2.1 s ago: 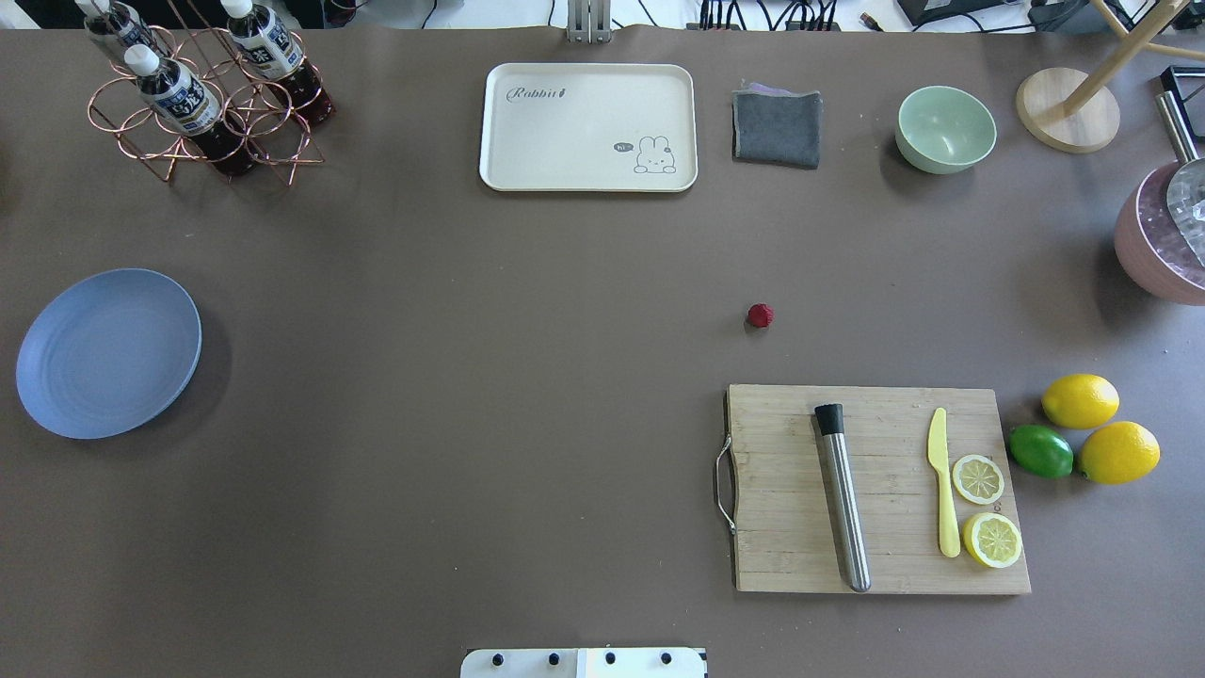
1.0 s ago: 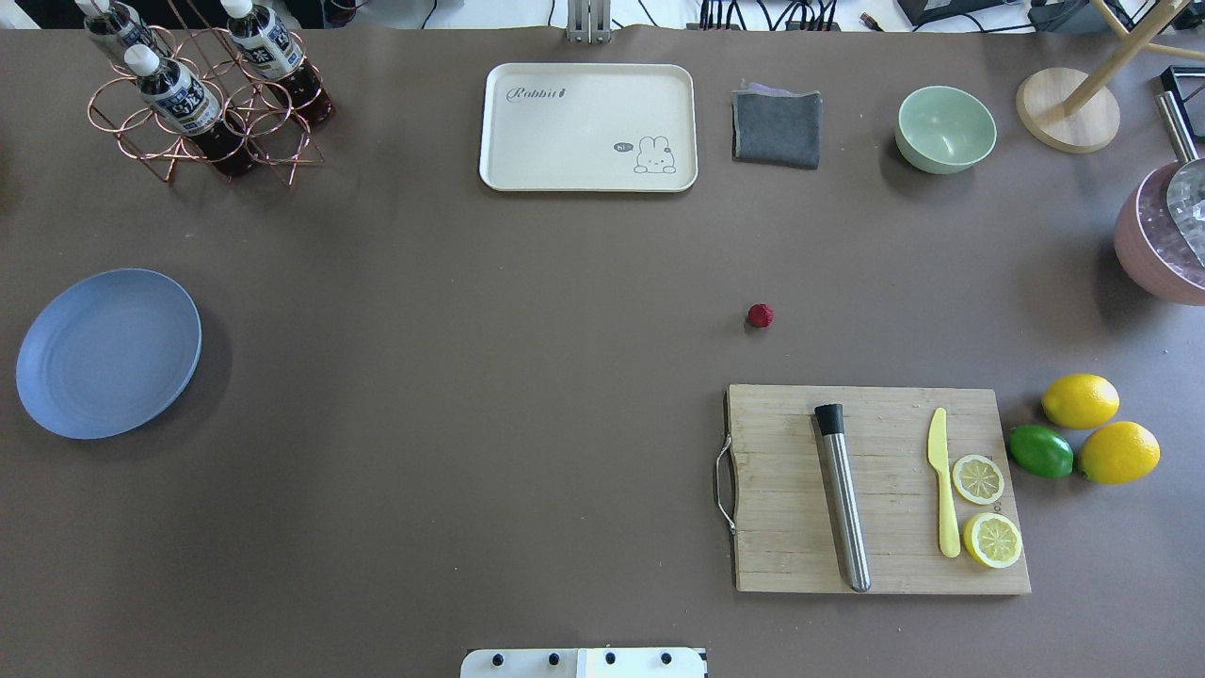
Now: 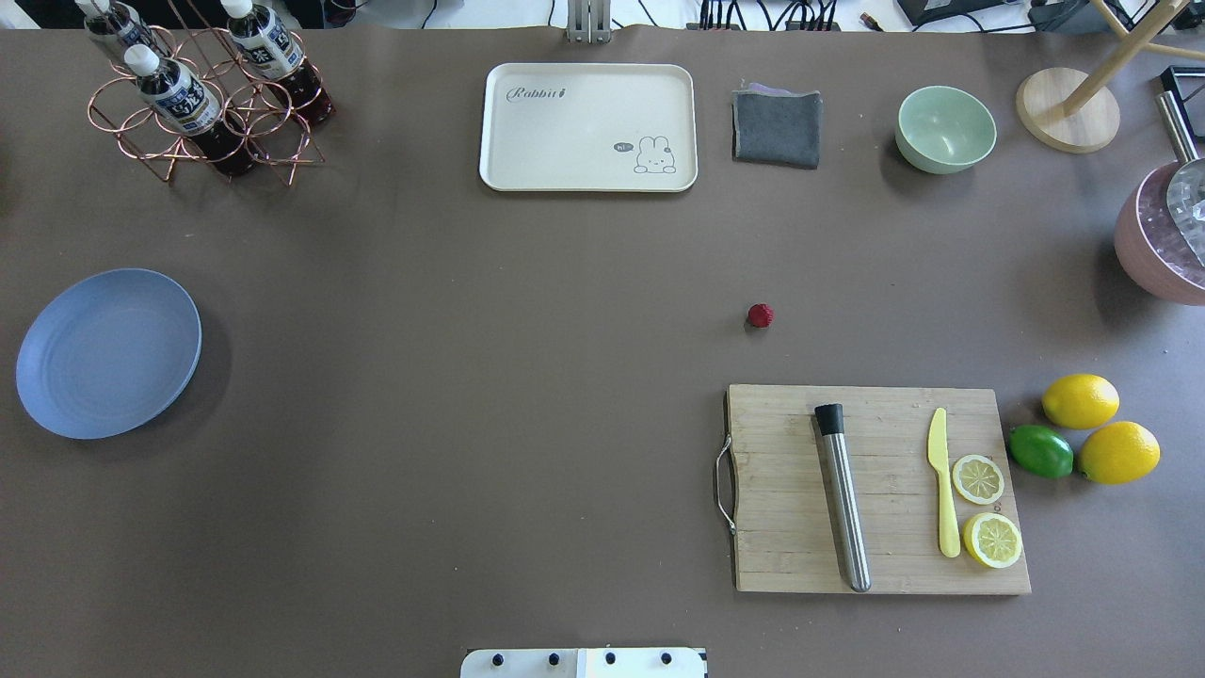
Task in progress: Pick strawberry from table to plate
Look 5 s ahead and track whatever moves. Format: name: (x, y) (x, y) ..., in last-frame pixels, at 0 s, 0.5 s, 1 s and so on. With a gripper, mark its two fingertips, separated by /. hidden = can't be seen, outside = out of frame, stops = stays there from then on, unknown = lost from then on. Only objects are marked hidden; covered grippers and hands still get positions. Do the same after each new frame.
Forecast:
blue plate: (109, 354) (109, 354) (109, 354) (109, 354) (109, 354) (109, 354) (109, 354) (112, 347) (148, 327) (227, 300) (341, 317)
robot's left gripper: outside outside outside outside outside/(24, 307) outside/(50, 324) (10, 327)/(49, 329) (31, 332)/(39, 332) (48, 325)/(51, 325) (137, 302)/(140, 301) (284, 330)/(286, 330)
robot's right gripper: outside outside outside outside outside outside outside outside outside outside (1165, 254)/outside

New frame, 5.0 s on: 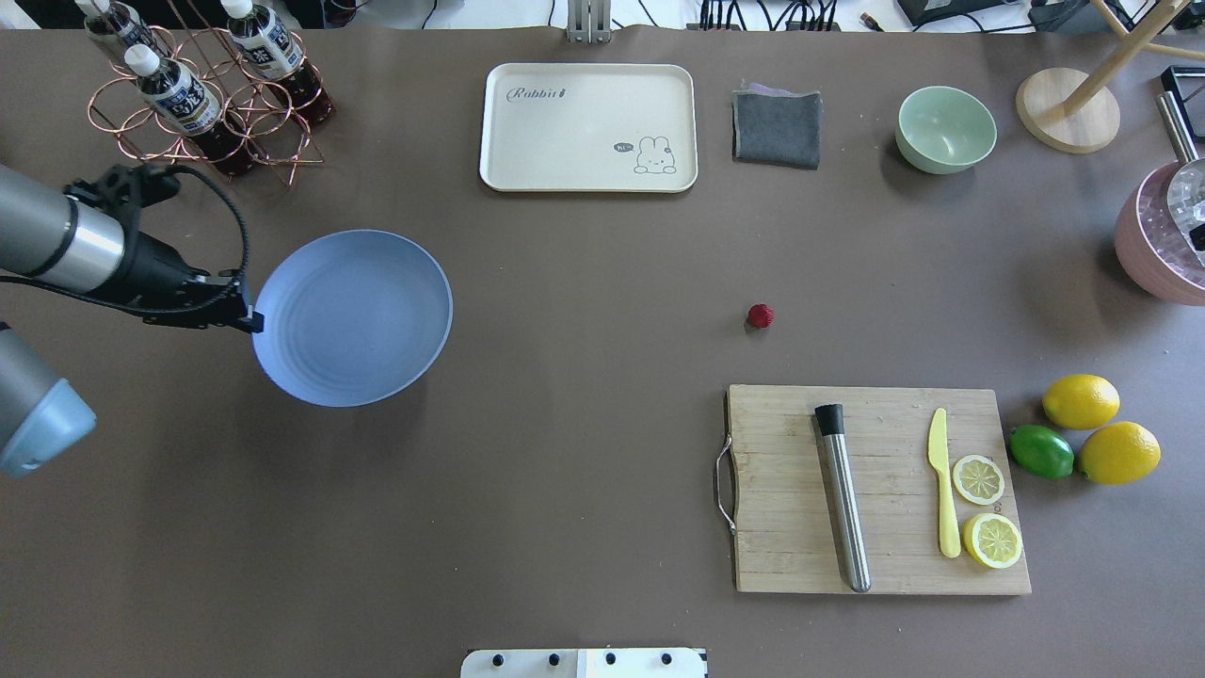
blue plate: (352, 318) (476, 347) (569, 370) (581, 377) stops
red strawberry: (759, 316) (759, 316) (759, 316) (759, 316) (759, 316) (759, 316) (759, 316) (719, 312) (650, 337) (594, 378) (575, 390)
robot's left gripper: (298, 333)/(301, 332) (428, 361)/(431, 360) (482, 388)/(485, 387) (489, 392)/(496, 389) (457, 386)/(512, 367) (445, 371)/(502, 351) (422, 376)/(480, 356) (376, 334)/(434, 313) (211, 264)/(274, 260) (153, 245)/(218, 246) (151, 244)/(216, 245)
robot's right gripper: (1151, 254)/outside (988, 274)/(1057, 282) (871, 304)/(942, 308) (803, 307)/(871, 305) (745, 309)/(809, 307) (727, 319)/(787, 317) (730, 321)/(774, 320) (715, 310)/(737, 311) (631, 337)/(654, 340) (569, 394)/(592, 395) (556, 395)/(582, 397)

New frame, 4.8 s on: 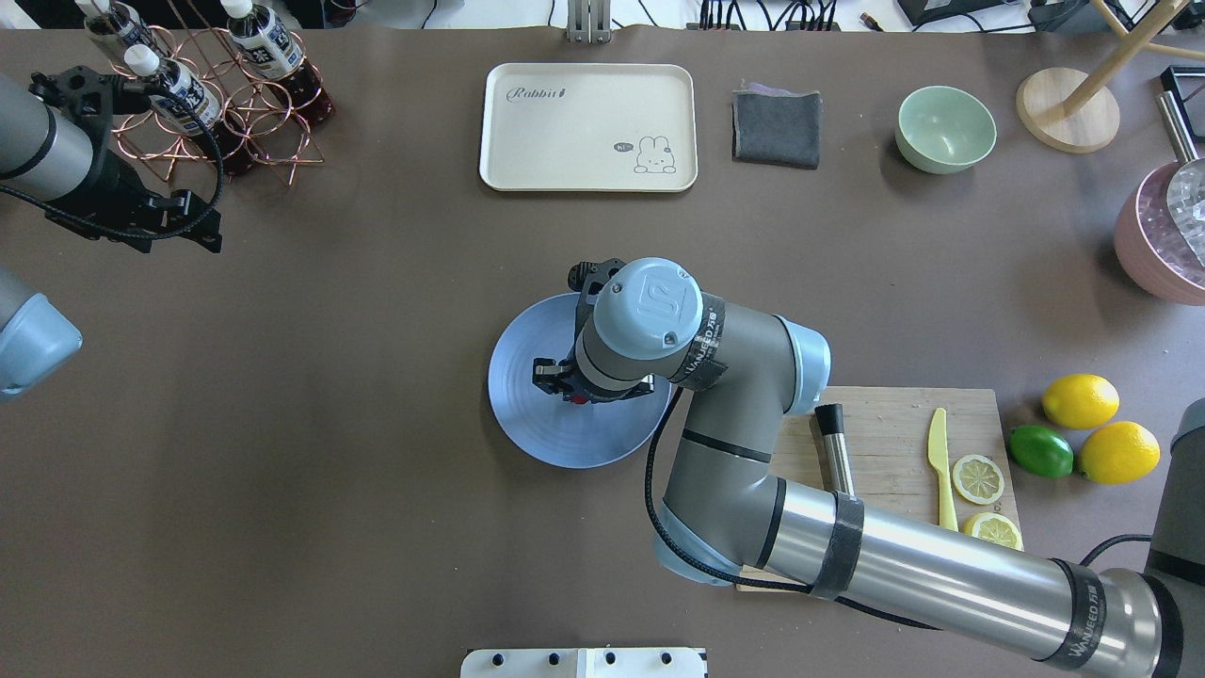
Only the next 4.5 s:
robot's left gripper: (151, 244)/(216, 245) (149, 244)/(215, 244) (99, 237)/(167, 236) outside/(12, 217) outside outside outside stops
robot's right gripper: (562, 397)/(586, 399) (546, 390)/(590, 393) (622, 316)/(694, 327) (927, 244)/(997, 243) outside outside outside stops

